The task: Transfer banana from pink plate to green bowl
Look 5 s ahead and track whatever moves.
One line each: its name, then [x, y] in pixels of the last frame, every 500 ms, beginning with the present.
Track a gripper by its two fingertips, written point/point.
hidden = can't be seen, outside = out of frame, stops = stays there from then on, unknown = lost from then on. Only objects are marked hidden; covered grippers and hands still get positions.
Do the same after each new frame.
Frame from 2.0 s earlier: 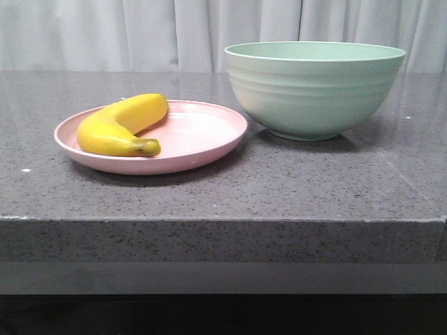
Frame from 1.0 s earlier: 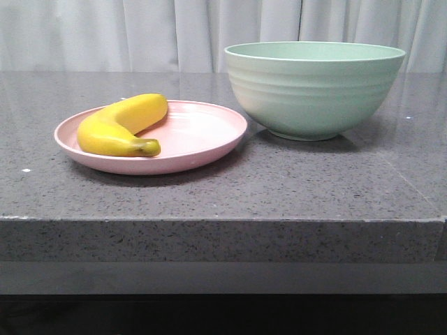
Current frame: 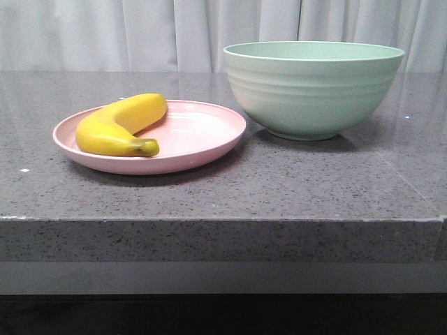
yellow banana: [120, 126] [120, 126] [120, 126] [120, 126] [120, 126] [121, 126] [125, 123] [124, 77] [108, 5] [116, 9] [117, 10]
left black gripper: outside outside outside [16, 78]/[98, 76] [75, 119]/[148, 122] [84, 135]/[151, 139] [96, 125]/[140, 134] [99, 97]/[144, 105] outside outside outside

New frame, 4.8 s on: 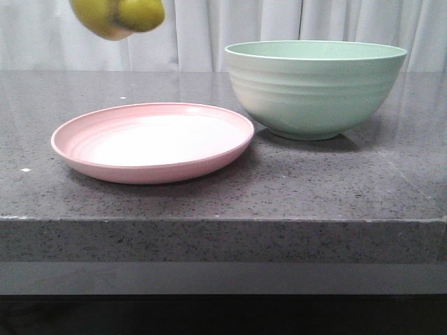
yellow banana: [117, 10] [117, 10] [118, 10] [140, 27] [162, 43] hidden [298, 53] [303, 61] [310, 70] stops

